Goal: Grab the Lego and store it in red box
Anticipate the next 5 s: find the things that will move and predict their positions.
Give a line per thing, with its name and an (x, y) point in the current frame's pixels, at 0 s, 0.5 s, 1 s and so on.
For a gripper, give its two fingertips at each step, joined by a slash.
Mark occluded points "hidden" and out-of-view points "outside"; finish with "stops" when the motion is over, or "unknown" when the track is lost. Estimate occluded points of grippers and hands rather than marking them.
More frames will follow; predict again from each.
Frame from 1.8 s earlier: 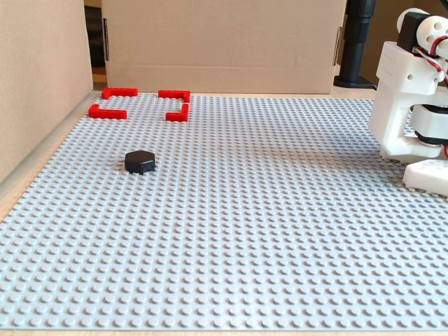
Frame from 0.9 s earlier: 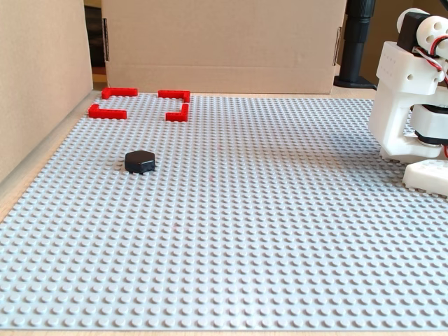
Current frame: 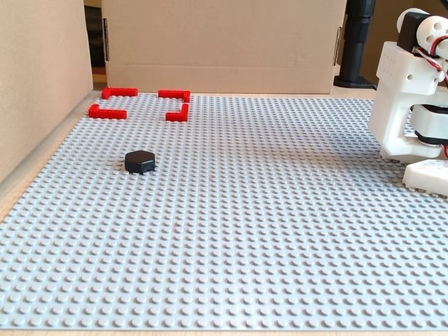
white robot gripper: outside outside outside outside outside outside outside outside outside (204, 68)/(190, 53) (184, 127)/(169, 110)

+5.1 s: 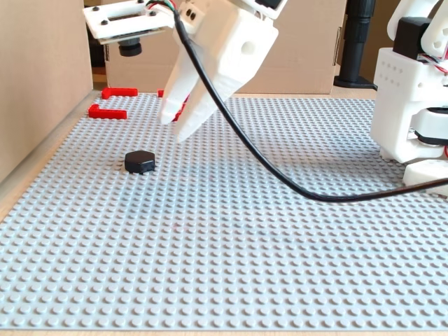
black hexagonal Lego piece: (140, 162) (140, 162) (141, 162) (140, 153) (137, 111) (140, 40) (145, 26) (153, 83) (157, 106) stops
white robot gripper: (179, 141)/(164, 124) (146, 161)/(141, 144) (142, 167)/(138, 150) (137, 161)/(134, 146) (132, 117)/(133, 104) (131, 42)/(142, 34) (134, 25)/(148, 20) (146, 62)/(160, 56) outside outside outside

